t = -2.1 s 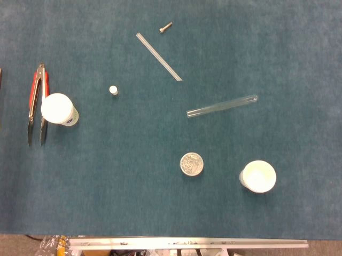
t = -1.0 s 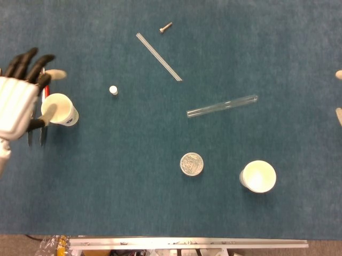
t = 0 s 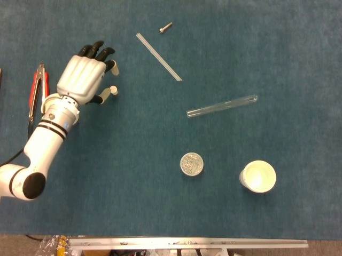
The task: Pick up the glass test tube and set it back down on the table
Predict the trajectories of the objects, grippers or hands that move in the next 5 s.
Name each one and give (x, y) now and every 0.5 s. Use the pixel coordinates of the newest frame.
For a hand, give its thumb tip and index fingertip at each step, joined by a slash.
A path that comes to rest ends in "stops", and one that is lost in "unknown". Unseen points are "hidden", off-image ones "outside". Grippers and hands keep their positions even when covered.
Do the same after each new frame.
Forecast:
small white stopper: (113, 90) (113, 90) (113, 90) (113, 90) (113, 90) (113, 89) (114, 90) (109, 86) (94, 83) (92, 86) (91, 92)
left robot hand: (109, 90)/(116, 74) (110, 96)/(115, 84) (116, 97)/(121, 86) (114, 96)/(119, 85) (115, 94)/(118, 86) (114, 93)/(116, 85) (115, 94)/(117, 86) (110, 91)/(113, 83) (95, 89)/(98, 80) (92, 91)/(96, 83) (91, 97)/(95, 89)
right robot hand: outside outside outside outside outside outside outside (317, 113)/(310, 91) (283, 108)/(276, 96) (253, 107)/(247, 97) (230, 115)/(222, 106)

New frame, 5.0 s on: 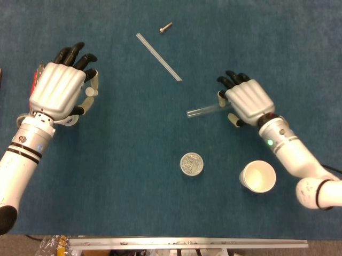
glass test tube: (222, 106) (222, 106) (222, 106) (221, 107) (221, 99) (221, 87) (210, 82) (196, 83) (185, 83) (178, 81) (176, 81)
small white stopper: (91, 92) (93, 94) (93, 95) (92, 95) (93, 90) (100, 82) (116, 76) (124, 74) (130, 71) (134, 71) (136, 73)
left robot hand: (91, 97)/(95, 89) (93, 99)/(96, 90) (93, 100)/(96, 92) (92, 100)/(95, 92) (93, 95)/(96, 86) (100, 88)/(102, 78) (116, 82)/(118, 71) (124, 79)/(126, 69) (129, 76)/(131, 66) (133, 76)/(134, 66) (135, 77)/(136, 67)
right robot hand: (230, 115)/(222, 106) (225, 110)/(218, 101) (225, 109)/(219, 100) (222, 110)/(217, 103) (220, 103)/(216, 95) (215, 92)/(213, 83) (204, 87)/(202, 77) (190, 87)/(188, 78) (179, 87)/(177, 76) (173, 85)/(170, 75) (170, 85)/(169, 75)

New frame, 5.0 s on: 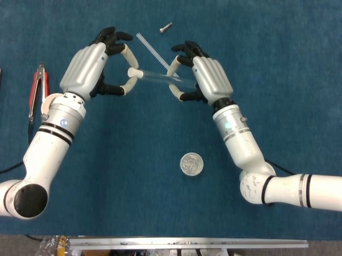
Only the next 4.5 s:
glass test tube: (176, 81) (175, 81) (175, 81) (176, 83) (175, 93) (174, 104) (178, 108) (180, 105) stops
small white stopper: (136, 73) (137, 74) (136, 77) (132, 85) (133, 100) (136, 115) (143, 120) (145, 118) stops
left robot hand: (135, 77)/(136, 67) (136, 78)/(137, 68) (137, 80)/(140, 66) (128, 80)/(134, 50) (95, 74)/(100, 29) (62, 71)/(65, 25) (56, 74)/(58, 28) (46, 77)/(48, 31) (17, 82)/(17, 37) outside
right robot hand: (170, 85)/(169, 75) (169, 85)/(167, 76) (169, 85)/(167, 75) (172, 88)/(170, 79) (173, 98)/(170, 89) (173, 109)/(169, 101) (183, 110)/(176, 94) (218, 97)/(206, 67) (280, 79)/(271, 44) (338, 102)/(332, 66)

